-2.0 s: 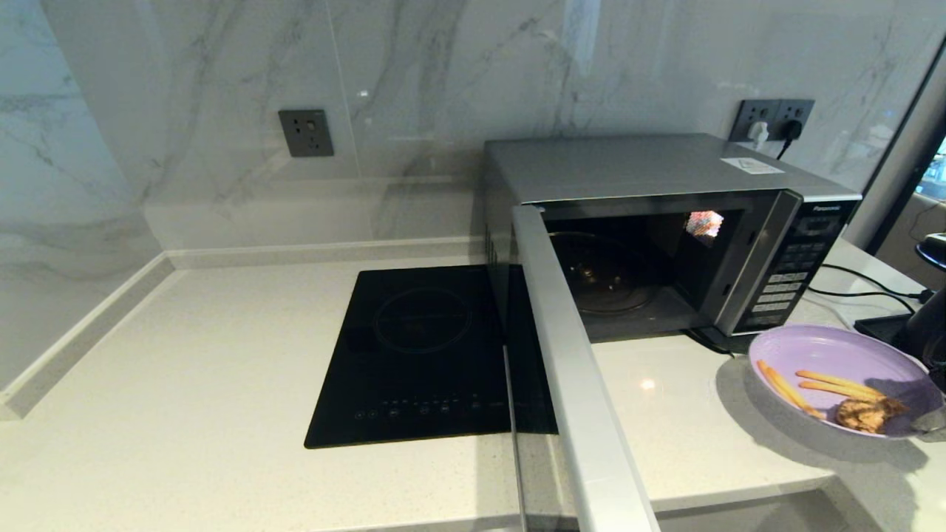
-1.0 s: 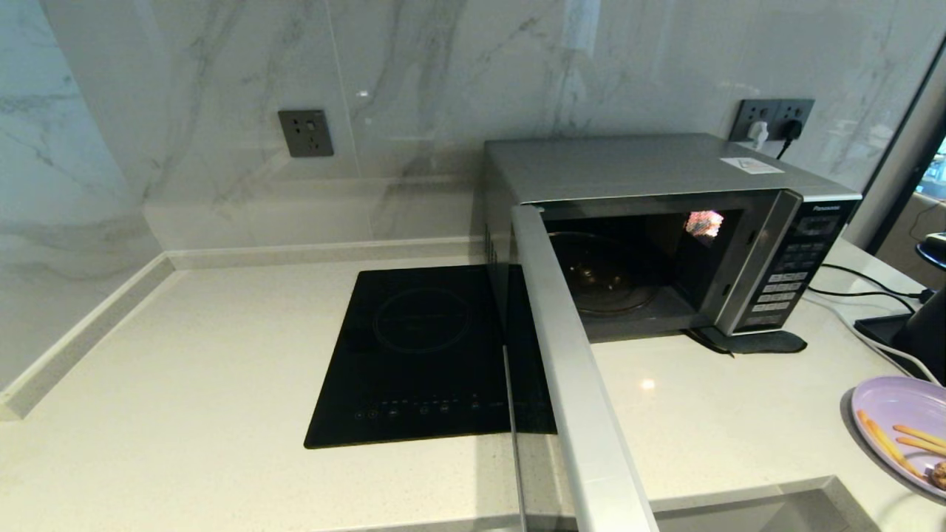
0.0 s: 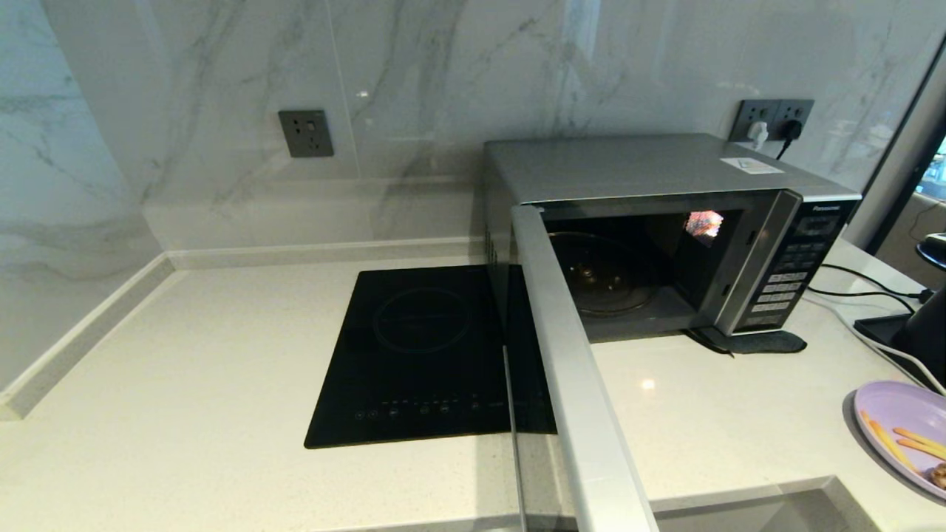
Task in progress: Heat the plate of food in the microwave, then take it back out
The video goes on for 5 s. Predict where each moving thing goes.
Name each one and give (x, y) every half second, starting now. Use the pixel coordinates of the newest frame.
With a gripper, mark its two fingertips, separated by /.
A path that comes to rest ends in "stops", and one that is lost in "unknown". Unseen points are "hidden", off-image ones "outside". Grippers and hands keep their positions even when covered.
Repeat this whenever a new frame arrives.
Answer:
microwave door: (562, 393) (562, 393) (562, 393) (562, 393) (562, 393) (562, 393) (562, 393) (563, 393) (599, 396) (650, 393) (673, 378)
robot's right gripper: outside outside outside outside outside (692, 282)/(693, 284) (578, 346)/(579, 346) (547, 386)/(549, 386) (556, 397)/(558, 397) (588, 376)/(591, 376) (625, 344)/(627, 344)

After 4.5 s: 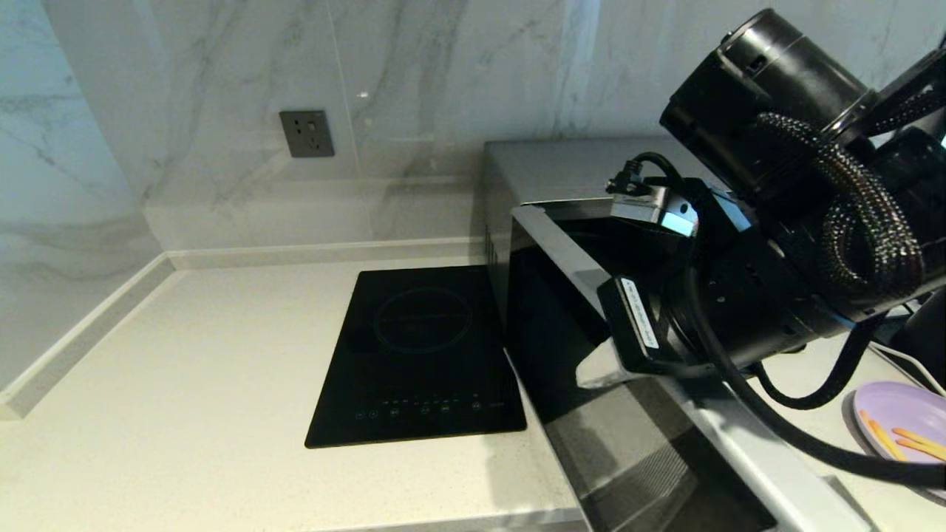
microwave door: (653, 393) (674, 377) (695, 360) (710, 343) (700, 320) (676, 297) (659, 283) stops
robot's right gripper: (591, 374)/(593, 374) (628, 342)/(630, 342) (680, 314)/(682, 314) (723, 312)/(726, 313) (746, 280)/(748, 281) (738, 254)/(740, 255) (721, 238)/(723, 239) (715, 221)/(716, 222) (712, 222)/(713, 222) stops

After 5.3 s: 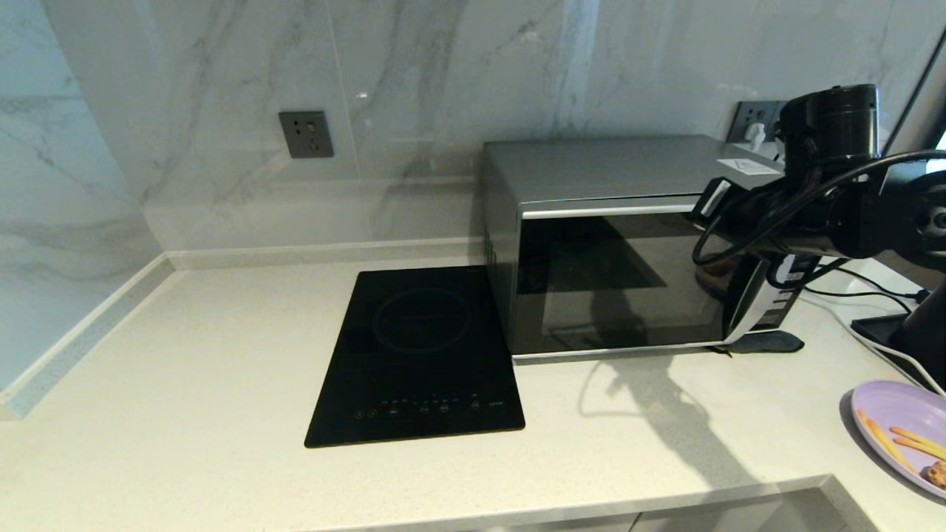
robot's right gripper: (706, 219)/(708, 220) (702, 220)/(704, 221) (705, 224)/(707, 224) (782, 230)/(783, 230) outside outside outside outside outside stops

